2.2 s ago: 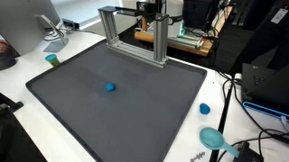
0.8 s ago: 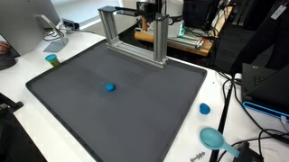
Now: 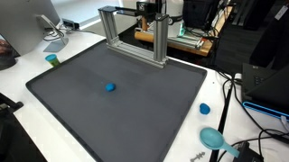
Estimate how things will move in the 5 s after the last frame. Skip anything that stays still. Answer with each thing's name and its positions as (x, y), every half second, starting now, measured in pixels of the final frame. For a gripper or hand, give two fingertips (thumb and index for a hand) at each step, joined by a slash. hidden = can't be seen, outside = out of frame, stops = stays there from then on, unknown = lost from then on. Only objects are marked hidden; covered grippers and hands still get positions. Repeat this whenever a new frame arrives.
gripper: outside outside outside/(151, 0) outside/(151, 2) (136, 2)/(152, 3) (137, 2)/(153, 2) (136, 1)/(153, 2) (138, 4)/(153, 5) (138, 4)/(150, 6) (139, 6)/(149, 8) (140, 8)/(147, 9)

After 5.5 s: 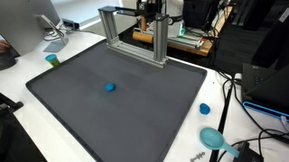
wooden roller with black grip block: (144, 23) (139, 32) (133, 41) (130, 48) (127, 46) (120, 45) (114, 50) (109, 60) (106, 67) (107, 70) (107, 72)
gripper: (139, 8)/(147, 9) (134, 13)/(142, 15) (127, 27)/(136, 31) (127, 30)/(136, 35) (126, 31)/(135, 36) (114, 29)/(121, 33) (111, 33)/(117, 37) (103, 45)/(109, 49) (102, 52)/(108, 56) (103, 56)/(109, 60) (102, 58)/(108, 63)

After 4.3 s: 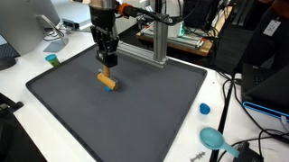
hand on the left: outside outside outside (3, 47)/(9, 44) (4, 51)/(11, 51) (6, 56)/(15, 60) (6, 56)/(15, 60) (6, 56)/(15, 60) (6, 56)/(15, 60) (6, 56)/(15, 60) (5, 54)/(13, 56)
hand on the right: outside (266, 0)/(271, 3) (264, 2)/(268, 8) (261, 4)/(264, 13) outside outside outside outside outside outside outside
gripper: (103, 55)/(109, 59) (102, 57)/(109, 62) (102, 59)/(108, 64) (103, 59)/(109, 63) (103, 59)/(109, 64) (101, 61)/(107, 64) (99, 60)/(105, 63) (102, 61)/(110, 65) stops

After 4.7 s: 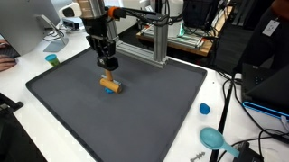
wooden roller with black grip block: (109, 74) (106, 73) (104, 72) (105, 71) (109, 71) (111, 72) (109, 74) (107, 75) (105, 78) (97, 75) (91, 66)
hand on the left: (6, 56)/(15, 60) (5, 52)/(13, 54) (3, 49)/(10, 48) outside outside outside outside outside outside (1, 55)/(7, 57) (1, 55)/(5, 56)
gripper: (103, 61)/(110, 64) (102, 61)/(109, 63) (95, 57)/(102, 60) (101, 58)/(107, 61) (106, 56)/(113, 59) (106, 57)/(113, 61) (104, 60)/(111, 64) (103, 62)/(109, 65) (101, 64)/(107, 67) (96, 66)/(101, 70) (87, 44)/(93, 47)

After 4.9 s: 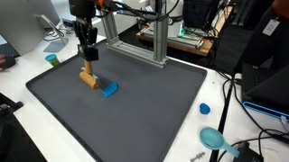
wooden roller with black grip block: (89, 66) (98, 69) (107, 72) (110, 75) (111, 74) (111, 71) (108, 60) (105, 49) (104, 42) (104, 46) (102, 47)
hand on the left: (0, 55)/(5, 56) (2, 54)/(6, 57) (3, 54)/(8, 58) (3, 55)/(10, 58) stops
gripper: (84, 50)/(90, 53) (94, 44)/(103, 46) (100, 57)/(108, 59) (102, 62)/(109, 65) (104, 61)/(111, 64) (104, 60)/(111, 63) (109, 58)/(115, 61) (96, 41)/(104, 43) (93, 29)/(104, 29) (96, 35)/(107, 34) (91, 34)/(103, 34)

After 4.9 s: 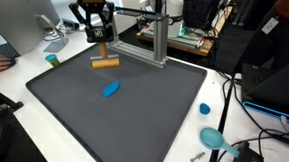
wooden roller with black grip block: (103, 46) (101, 51) (100, 57) (100, 62) (102, 67) (105, 72) (106, 73) (107, 74) (108, 75) (109, 75) (109, 70)
gripper: (93, 35)/(105, 34) (81, 32)/(94, 32) (92, 46)/(102, 41) (91, 52)/(101, 47) (95, 60)/(104, 55) (96, 64)/(104, 58) (98, 65)/(105, 60) (98, 66)/(106, 61) (100, 69)/(108, 63) (103, 71)/(110, 65) (100, 61)/(108, 56)

